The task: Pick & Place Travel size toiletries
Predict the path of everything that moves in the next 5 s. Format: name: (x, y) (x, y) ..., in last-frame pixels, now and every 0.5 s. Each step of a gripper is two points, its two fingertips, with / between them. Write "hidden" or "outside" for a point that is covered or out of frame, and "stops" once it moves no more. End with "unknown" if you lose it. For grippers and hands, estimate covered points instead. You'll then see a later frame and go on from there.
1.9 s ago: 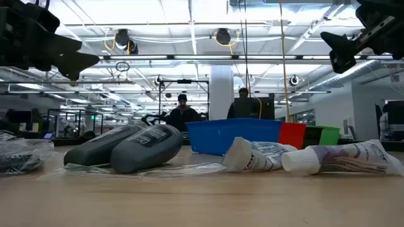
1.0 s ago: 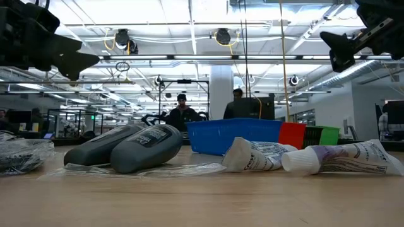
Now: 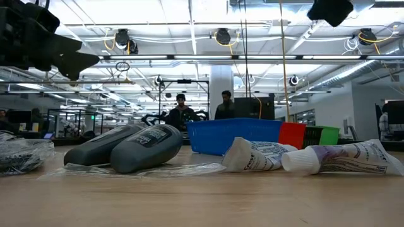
purple and white toothpaste tube: (343, 158) (343, 158) (342, 158) (342, 158) (339, 158) (332, 158) stops
dark blue sachet: hidden hidden hidden hidden (384, 147) (353, 102) (313, 47) (287, 45) (284, 65) (295, 81) (306, 95)
robot's right gripper: outside/(309, 19) outside/(383, 94) outside outside/(382, 142) outside/(392, 144) (382, 100)/(365, 104) (308, 45)/(306, 51) (287, 53)/(289, 56) (289, 72)/(292, 73) (299, 87)/(303, 88) (310, 96)/(315, 97)

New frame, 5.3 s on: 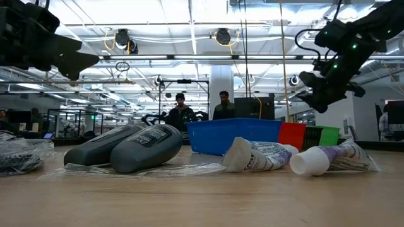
dark blue sachet: (311, 102) (305, 113) (304, 119) hidden hidden hidden hidden hidden hidden hidden hidden
robot's right gripper: (314, 102)/(320, 103) (311, 119)/(316, 119) (308, 119)/(317, 120) (298, 115)/(306, 118) (274, 83)/(278, 89) (263, 56)/(263, 65) (272, 25)/(268, 38) outside/(301, 5) outside outside outside

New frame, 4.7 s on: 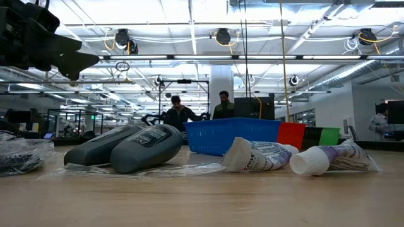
dark blue sachet: hidden hidden hidden hidden hidden hidden hidden (391, 74) (343, 47) (307, 53) (302, 49)
robot's right gripper: outside outside outside outside outside outside outside (394, 70)/(384, 76) (321, 30)/(316, 35) (292, 49)/(289, 52) (293, 44)/(292, 46)

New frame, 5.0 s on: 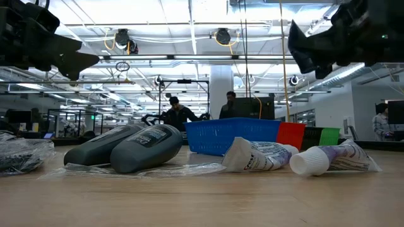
dark blue sachet: (302, 49) (293, 55) (299, 73) (304, 91) (309, 106) (310, 113) (311, 117) hidden hidden hidden hidden
robot's right gripper: (293, 44)/(292, 46) (289, 53)/(290, 54) (302, 88)/(304, 89) (311, 86)/(313, 86) (310, 105)/(312, 105) (312, 111)/(313, 111) (312, 114)/(314, 114) (310, 116)/(316, 116) (290, 101)/(298, 105) (262, 63)/(263, 71) (276, 12)/(268, 26)

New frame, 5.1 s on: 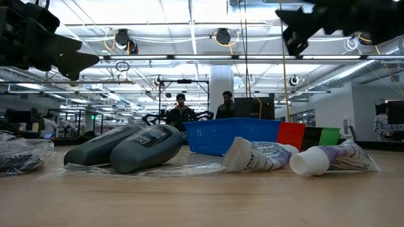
purple and white toothpaste tube: (333, 158) (333, 158) (333, 158) (335, 158) (336, 158) (338, 158) (335, 154) (329, 135) (323, 115) (312, 108) (300, 109)
robot's right gripper: outside/(276, 13) outside (338, 86)/(304, 93) (354, 148)/(323, 144) (349, 154)/(327, 150) (341, 156)/(327, 153) (337, 146)/(327, 145) (333, 106)/(325, 107) (322, 100)/(319, 101) (313, 104)/(312, 105) (300, 108)/(301, 109)

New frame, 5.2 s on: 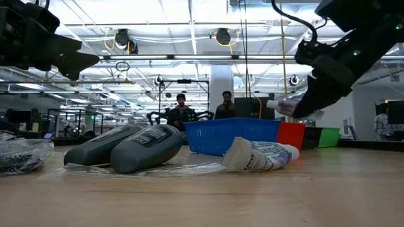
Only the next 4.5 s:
purple and white toothpaste tube: (295, 109) (289, 110) (284, 111) (288, 116) (290, 119) hidden hidden hidden hidden hidden
robot's right gripper: (297, 109)/(298, 110) (288, 108)/(289, 109) (287, 112)/(289, 112) (293, 116)/(295, 116) (298, 119)/(299, 118) (297, 119)/(299, 117) (281, 114)/(285, 114) (256, 79)/(257, 83) (259, 28)/(254, 41) (258, 39)/(242, 54)

